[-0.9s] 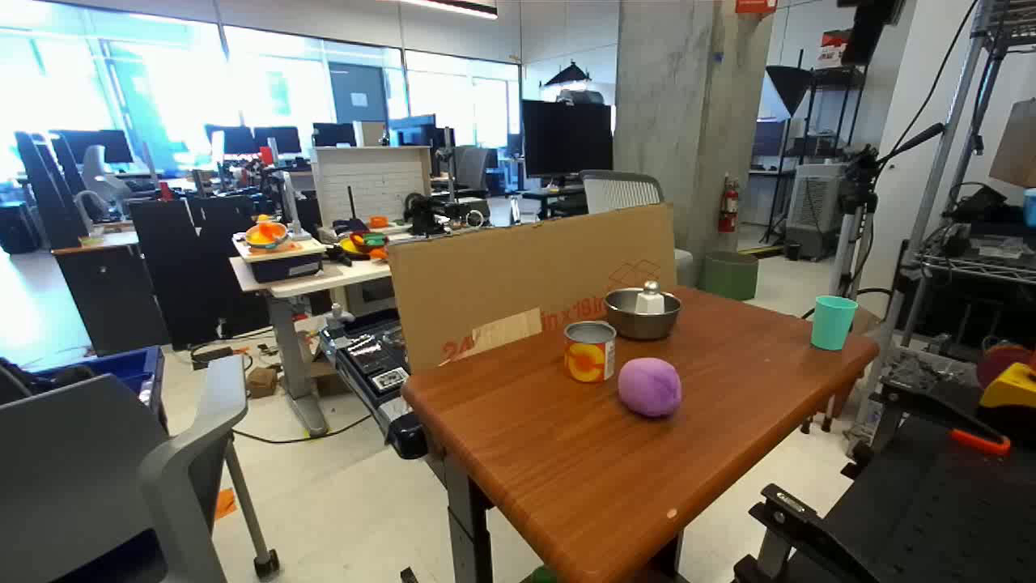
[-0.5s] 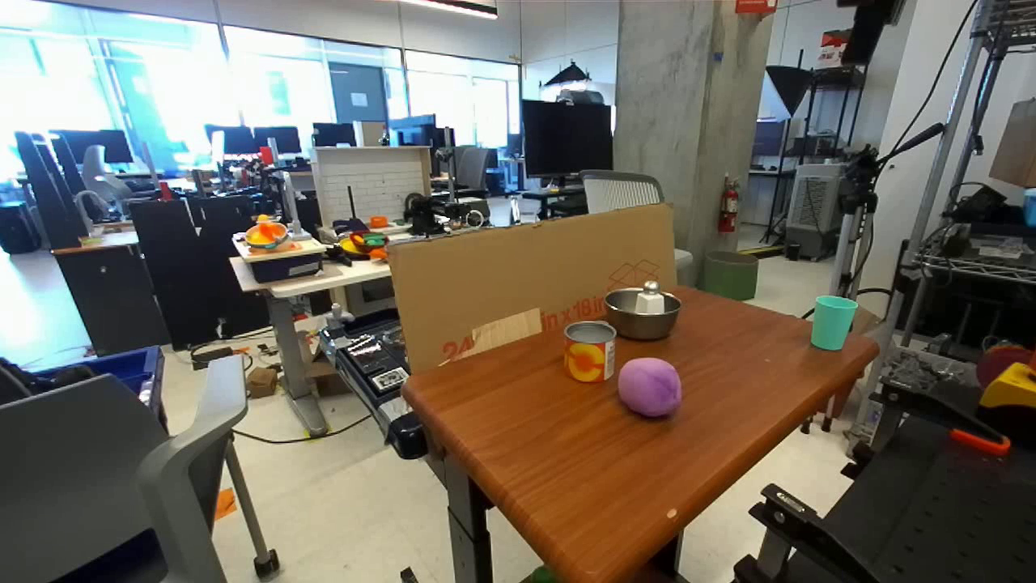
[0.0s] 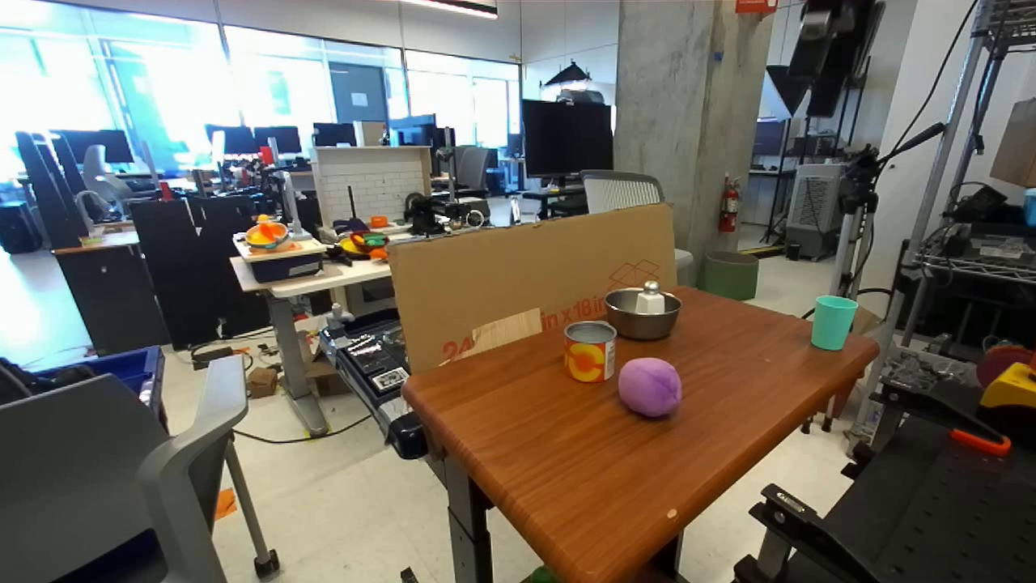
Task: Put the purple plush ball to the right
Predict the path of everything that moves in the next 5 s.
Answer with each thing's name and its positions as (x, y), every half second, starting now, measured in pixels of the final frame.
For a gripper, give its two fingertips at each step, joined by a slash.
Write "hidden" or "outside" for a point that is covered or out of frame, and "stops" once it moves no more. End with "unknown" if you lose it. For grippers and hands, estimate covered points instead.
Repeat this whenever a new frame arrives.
purple plush ball: (649, 387) (649, 387) (649, 387) (649, 387) (646, 386) (651, 334) (713, 251) (757, 289) (787, 326) (781, 345) (752, 356)
gripper: (819, 117)/(805, 83) (763, 249)/(733, 247) (735, 329)/(702, 343) (691, 366)/(654, 391) (660, 395)/(637, 416) (648, 351)/(637, 357) (726, 260)/(715, 264) (789, 294)/(777, 300) (799, 338)/(787, 344) (789, 360)/(777, 367) (780, 353)/(745, 371)

